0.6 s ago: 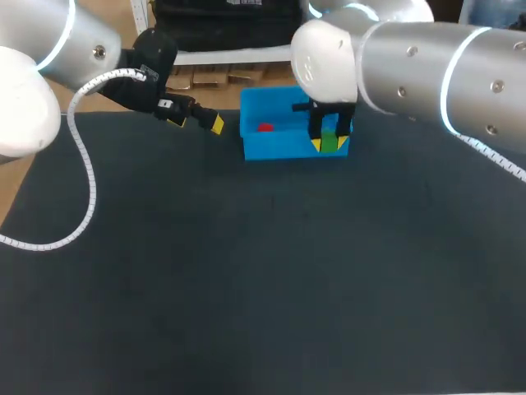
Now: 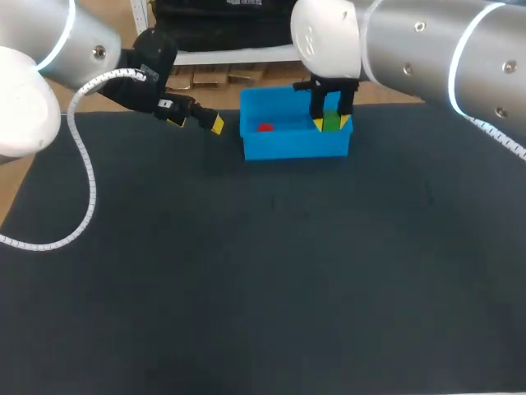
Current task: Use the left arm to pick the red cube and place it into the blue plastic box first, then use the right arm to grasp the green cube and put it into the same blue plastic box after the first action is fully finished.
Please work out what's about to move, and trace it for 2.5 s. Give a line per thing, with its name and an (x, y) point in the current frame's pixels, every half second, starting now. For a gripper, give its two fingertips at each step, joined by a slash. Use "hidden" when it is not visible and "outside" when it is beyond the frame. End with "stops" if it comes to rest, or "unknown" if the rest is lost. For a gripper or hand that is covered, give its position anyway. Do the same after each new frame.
green cube: (331, 121) (329, 100) (330, 81) (328, 80) (326, 79) (324, 77)
right gripper: (321, 130)/(341, 128) (319, 109)/(339, 105) (321, 91)/(341, 86) (318, 88)/(338, 85) (316, 85)/(336, 83) (314, 83)/(334, 81)

